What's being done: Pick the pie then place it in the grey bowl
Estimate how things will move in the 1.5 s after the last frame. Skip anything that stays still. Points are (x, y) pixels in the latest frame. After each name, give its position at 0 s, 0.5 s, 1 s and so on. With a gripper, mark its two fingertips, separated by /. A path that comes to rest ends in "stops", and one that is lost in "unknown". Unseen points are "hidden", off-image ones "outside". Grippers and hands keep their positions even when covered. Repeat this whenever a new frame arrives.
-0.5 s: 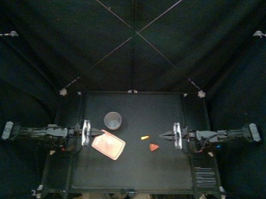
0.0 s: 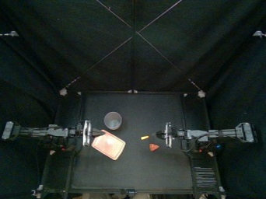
right gripper: (152, 135)/(152, 134) (155, 141)/(155, 130) (152, 147)/(152, 136) (152, 152)/(151, 141)

